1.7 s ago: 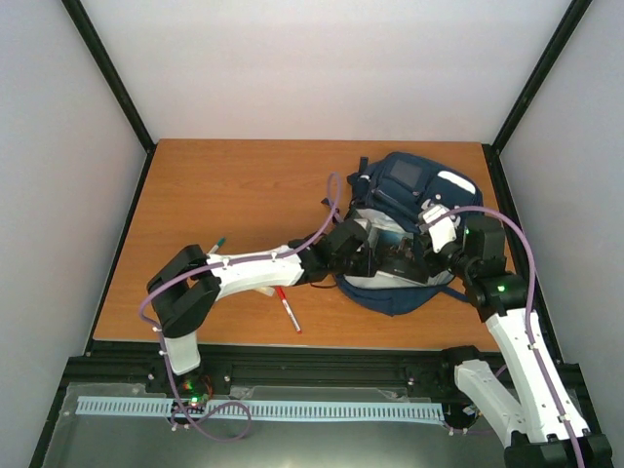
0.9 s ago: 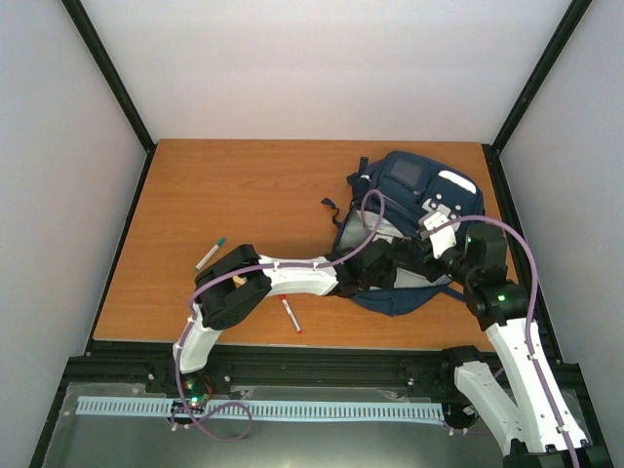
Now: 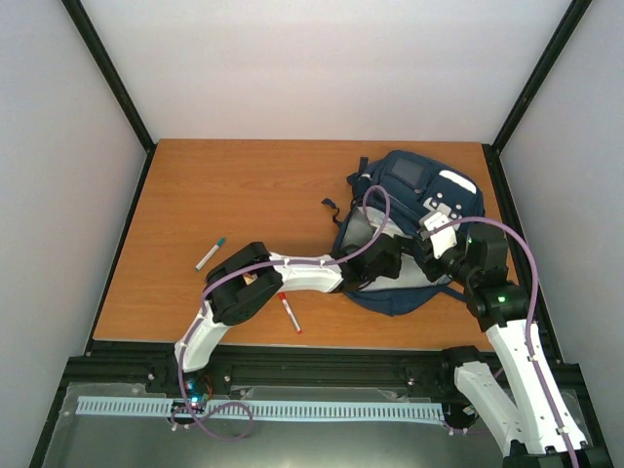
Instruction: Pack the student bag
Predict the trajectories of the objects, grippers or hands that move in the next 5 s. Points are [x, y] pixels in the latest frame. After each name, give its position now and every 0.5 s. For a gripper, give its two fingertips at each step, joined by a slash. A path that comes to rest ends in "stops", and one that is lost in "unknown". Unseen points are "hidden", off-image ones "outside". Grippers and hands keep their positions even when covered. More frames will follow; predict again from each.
navy blue backpack: [409, 232] [409, 232] [409, 233] [408, 234] [408, 234] [407, 234] [407, 234] [405, 235] [386, 234] [369, 235] [365, 236]
dark-covered book: [416, 241] [413, 235] [409, 228] hidden hidden hidden hidden hidden hidden hidden hidden
left gripper: [411, 242]/[412, 250] [408, 253]/[406, 260] [386, 269]/[382, 276] [343, 268]/[342, 277] [339, 265]/[339, 271] [339, 254]/[339, 259] [338, 252]/[338, 257] [335, 260]/[335, 265] [345, 285]/[344, 290] [378, 303]/[376, 308] [363, 306]/[358, 313]
right gripper: [415, 241]/[417, 247] [414, 240]/[416, 246] [411, 242]/[413, 248] [400, 250]/[402, 256] [403, 282]/[407, 288] [429, 272]/[433, 279] [441, 261]/[444, 269] [440, 259]/[443, 265] [431, 242]/[433, 248] [416, 220]/[418, 226] [412, 225]/[417, 235]

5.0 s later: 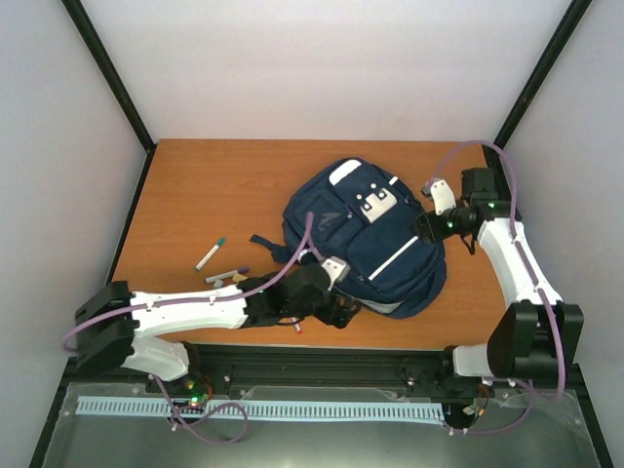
left gripper: [361, 306]/[356, 313] [347, 297]/[342, 304] [333, 288]/[329, 294] [333, 284]/[330, 290] [335, 288]/[332, 293] [334, 290]/[331, 295] [334, 291]/[331, 295] [334, 291]/[330, 296] stops
right gripper: [412, 226]/[417, 237] [398, 246]/[402, 254] [383, 265]/[386, 270] [380, 269]/[383, 274] stops

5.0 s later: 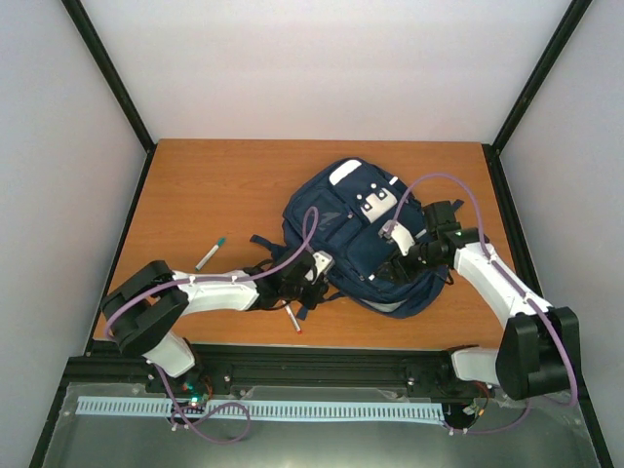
left gripper: [330, 289]/[326, 295] [353, 306]/[350, 311] [376, 314]/[373, 319] [391, 316]/[388, 321] [389, 315]/[385, 321] [383, 310]/[379, 317] [358, 287]/[355, 296] [348, 290]/[345, 299] stops
right gripper: [376, 271]/[379, 276] [370, 279]/[373, 284] [373, 274]/[376, 279] [381, 270]/[384, 275] [400, 273]/[404, 279] [417, 280]/[422, 287] [420, 305]/[426, 311] [422, 286]/[427, 291] [426, 264]/[431, 271] [420, 283]/[425, 290] [419, 278]/[424, 284]

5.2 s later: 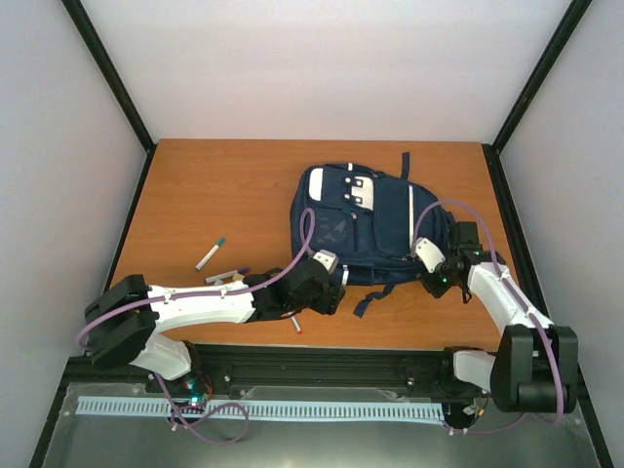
left gripper: [345, 291]/[341, 299] [345, 291]/[341, 299] [345, 291]/[341, 299] [345, 291]/[341, 300] [343, 292]/[339, 300] [343, 292]/[339, 300] [343, 292]/[339, 300] [343, 293]/[340, 302] [356, 292]/[354, 301] [366, 288]/[364, 296] [367, 285]/[365, 293]

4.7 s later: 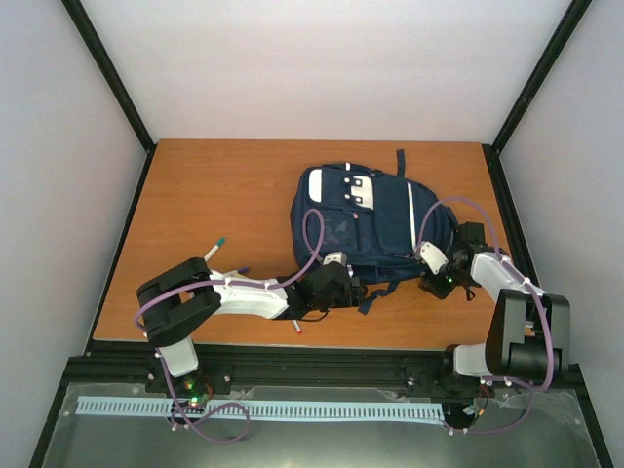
navy blue backpack: [371, 224] [373, 224] [373, 224] [373, 224] [373, 224] [373, 224] [373, 224] [376, 221] [379, 217] [372, 213] [363, 213]
left gripper: [368, 287]/[366, 294] [366, 284]/[365, 291] [363, 281]/[362, 288] [361, 278]/[361, 285] [361, 278]/[361, 285] [361, 278]/[361, 285] [356, 273]/[357, 282] [343, 257]/[342, 265] [329, 241]/[327, 247] [315, 231]/[312, 237] [303, 223]/[301, 230]
right gripper: [419, 282]/[423, 287] [427, 276]/[431, 280] [430, 274]/[434, 279] [427, 274]/[431, 278] [424, 271]/[428, 276] [423, 269]/[427, 274] [437, 272]/[441, 277] [429, 278]/[433, 282] [421, 283]/[425, 288] [422, 277]/[425, 282] [411, 277]/[415, 282]

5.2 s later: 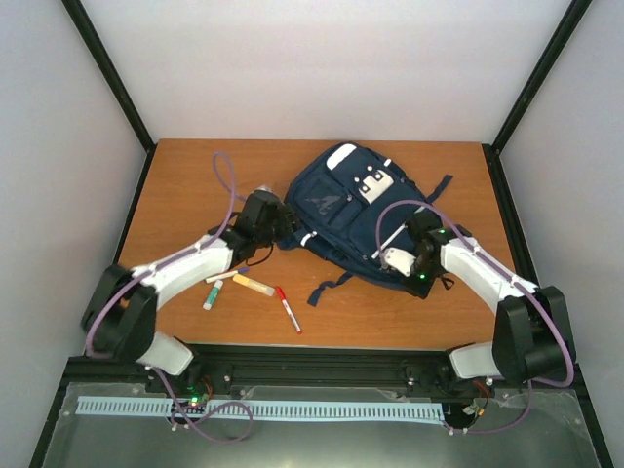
navy blue backpack: [359, 214] [355, 217] [353, 218] [353, 218] [347, 224] [343, 225] [350, 223] [361, 221] stops
left gripper: [298, 220]/[296, 227] [322, 251]/[320, 257] [340, 271]/[338, 277] [340, 270]/[339, 276] [329, 272]/[327, 277] [323, 271]/[321, 277] [320, 258]/[318, 265] [316, 242]/[314, 248] [314, 223]/[314, 233] [321, 246]/[320, 256] [331, 270]/[328, 279]
right gripper: [401, 280]/[405, 285] [375, 282]/[379, 287] [360, 284]/[364, 289] [369, 286]/[373, 291] [394, 282]/[398, 287] [402, 279]/[405, 283] [396, 281]/[399, 286] [387, 286]/[391, 291] [374, 281]/[378, 286] [368, 276]/[372, 281] [367, 276]/[371, 281]

